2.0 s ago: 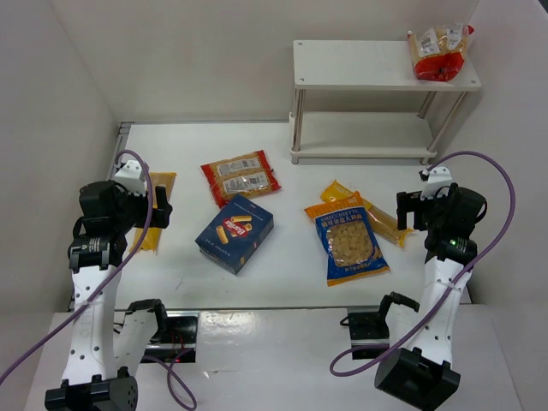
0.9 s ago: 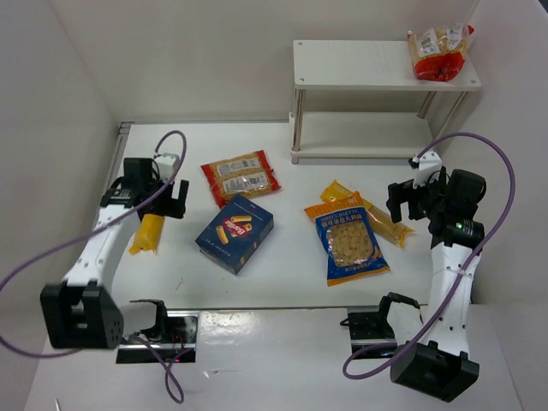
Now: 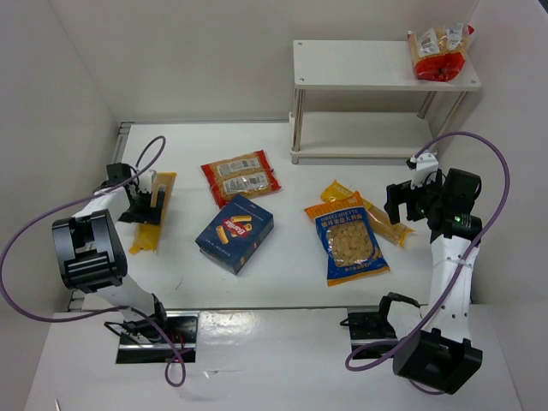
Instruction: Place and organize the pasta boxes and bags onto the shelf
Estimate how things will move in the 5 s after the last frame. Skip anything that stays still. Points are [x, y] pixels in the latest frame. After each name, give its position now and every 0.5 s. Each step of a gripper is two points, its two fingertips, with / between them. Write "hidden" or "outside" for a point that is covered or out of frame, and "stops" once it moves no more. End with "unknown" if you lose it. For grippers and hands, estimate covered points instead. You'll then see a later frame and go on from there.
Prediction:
yellow spaghetti bag: [153, 212] [153, 212] [154, 210] [169, 209] [174, 213] [191, 213] [211, 219] [224, 223] [227, 225] [231, 228] [261, 213]
robot's left gripper: [132, 221]/[158, 224] [135, 228]/[159, 231] [140, 228]/[148, 229] [152, 214]/[160, 218] [158, 219]/[165, 224] [179, 215]/[185, 221] [198, 222]/[203, 229] [202, 225]/[206, 232] [203, 226]/[207, 233] [194, 205]/[211, 228] [165, 189]/[193, 204]
robot's right gripper: [386, 206]/[415, 196] [386, 206]/[415, 196] [385, 207]/[414, 197] [350, 207]/[370, 187] [311, 218]/[316, 186] [283, 220]/[278, 188] [269, 222]/[262, 192] [255, 226]/[246, 199] [249, 237]/[238, 213] [248, 236]/[246, 228] [270, 220]/[271, 212]

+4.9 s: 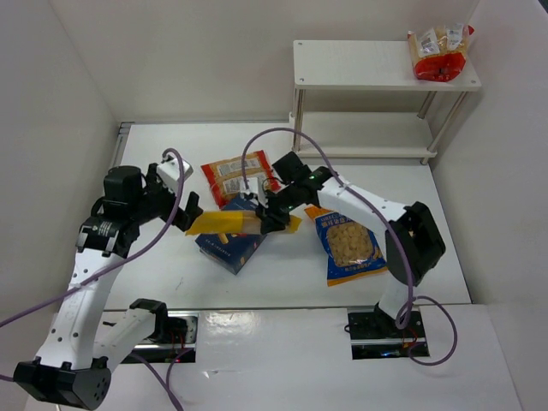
yellow spaghetti bag: [243, 223] [302, 190] [355, 176] [366, 180] [368, 176] [366, 161] [363, 149] [363, 141] [363, 134] stops
robot's left gripper: [177, 190]/[202, 210] [144, 193]/[176, 200] [140, 193]/[172, 199] stops
robot's right gripper: [262, 232]/[261, 224] [312, 196]/[317, 190] [360, 195]/[368, 192] [369, 203]/[377, 201] [368, 191]/[376, 189] [364, 174]/[372, 173] [360, 166]/[368, 166] [359, 164]/[367, 163] [359, 147]/[367, 146] stops

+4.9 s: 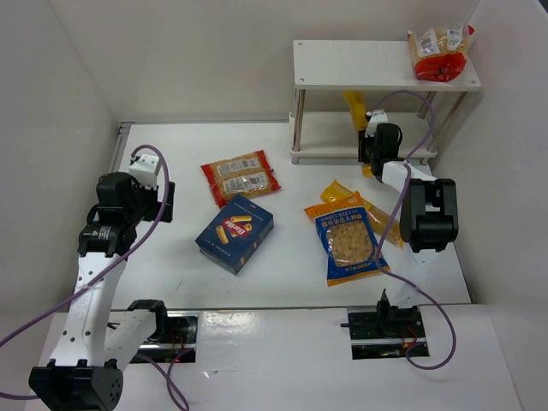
yellow spaghetti bag: [363, 133] [367, 128] [368, 124] [371, 121] [382, 122] [396, 124] [409, 123] [412, 122] [412, 123] stops
robot's right gripper: [359, 150]/[367, 149] [362, 145]/[370, 144] [365, 144]/[373, 141] [377, 137]/[384, 134] [385, 137]/[391, 133] [405, 143]/[410, 139] [414, 135]/[420, 132] [414, 134]/[426, 128] [412, 133]/[427, 127] [387, 130]/[404, 122] [371, 138]/[389, 129]

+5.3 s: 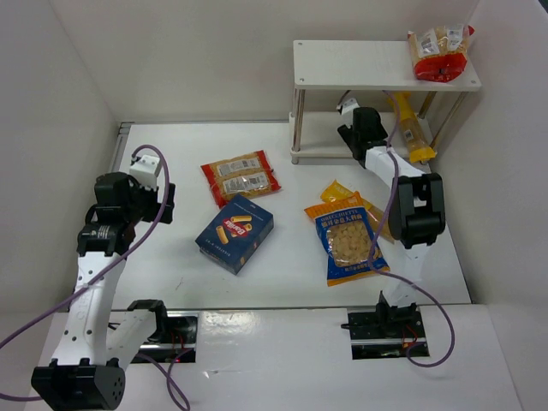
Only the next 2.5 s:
robot's right gripper: [359, 142]/[378, 131] [353, 159]/[378, 147] [365, 185]/[398, 179] [371, 197]/[404, 194] stops

